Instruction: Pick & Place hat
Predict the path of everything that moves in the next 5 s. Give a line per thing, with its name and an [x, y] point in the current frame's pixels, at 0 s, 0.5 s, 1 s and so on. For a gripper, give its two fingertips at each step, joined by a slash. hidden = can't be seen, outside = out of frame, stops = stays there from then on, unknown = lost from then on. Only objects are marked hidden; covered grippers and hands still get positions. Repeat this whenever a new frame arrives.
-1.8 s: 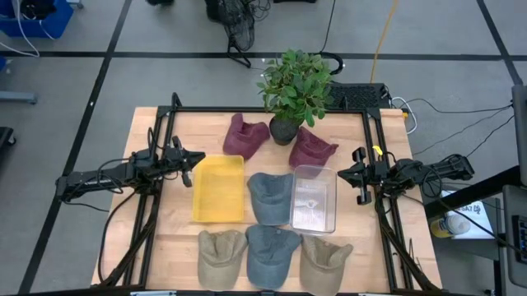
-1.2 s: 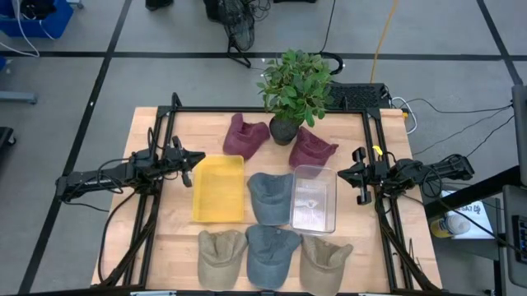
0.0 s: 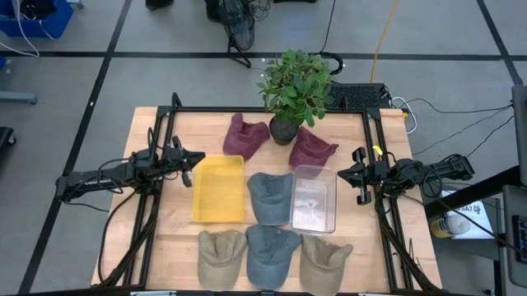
robot's right gripper: [335, 175]/[335, 175] [335, 175]/[335, 175] [335, 175]/[335, 175] [335, 175]/[335, 175] [335, 175]/[335, 175] [335, 175]/[335, 175] [335, 175]/[335, 175] [335, 173]/[335, 173] [335, 173]/[335, 173] [337, 163]/[337, 163] [297, 170]/[297, 170]

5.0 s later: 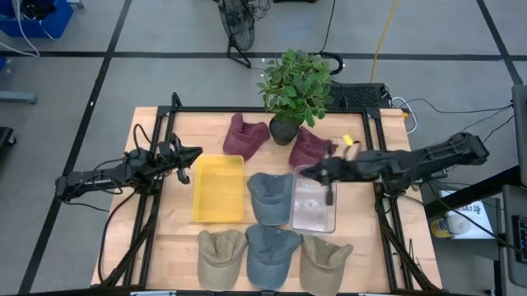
blue baseball cap: [270, 197] [270, 197] [270, 197] [270, 197] [270, 197] [268, 197] [268, 197] [268, 197] [268, 196] [270, 188] [271, 181]
robot's right gripper: [297, 170]/[297, 170] [256, 183]/[256, 182] [261, 198]/[259, 187] [267, 198]/[266, 186] [272, 198]/[271, 186] [267, 198]/[267, 186] [275, 201]/[274, 189] [274, 201]/[273, 189] [275, 201]/[274, 190] [269, 193]/[269, 193] [272, 181]/[272, 181]

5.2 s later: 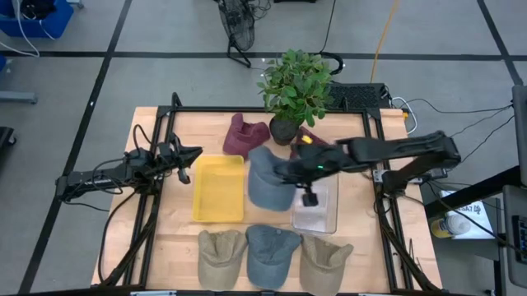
blue baseball cap: [272, 178] [303, 187] [315, 196] [316, 198] [317, 199] stops
robot's right gripper: [284, 182]/[284, 182] [322, 192]/[322, 192] [321, 200]/[321, 200] [314, 204]/[314, 204] [316, 205]/[316, 205] [316, 205]/[316, 204] [317, 204]/[315, 196] [332, 198]/[332, 197] [328, 198]/[328, 198] [326, 197]/[326, 197] [314, 196]/[314, 195]

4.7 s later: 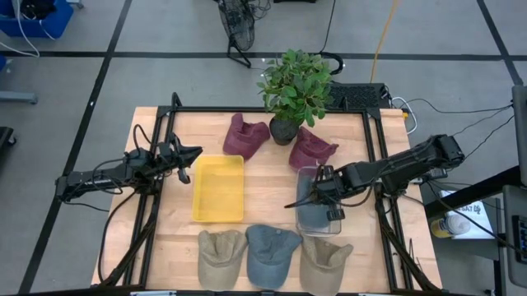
blue baseball cap: [271, 256] [271, 256] [271, 256] [271, 256] [271, 256] [271, 256] [270, 258] [270, 260] [286, 237] [306, 207] [313, 195]
robot's right gripper: [320, 197]/[320, 196] [305, 202]/[304, 200] [285, 239]/[281, 232] [276, 260]/[269, 246] [279, 264]/[272, 251] [283, 261]/[276, 248] [282, 259]/[278, 253] [275, 260]/[275, 260] [303, 220]/[303, 220] [324, 197]/[324, 197] [326, 195]/[326, 194]

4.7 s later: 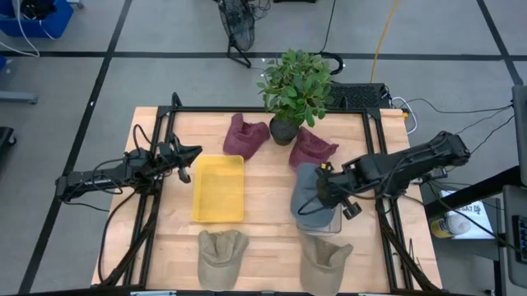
robot's right gripper: [327, 196]/[327, 196] [325, 196]/[324, 193] [309, 200]/[309, 191] [312, 207]/[312, 195] [320, 194]/[321, 182] [318, 196]/[319, 184] [323, 189]/[322, 189] [329, 185]/[329, 185] [332, 191]/[332, 191] [333, 195]/[333, 195] [321, 202]/[321, 202]

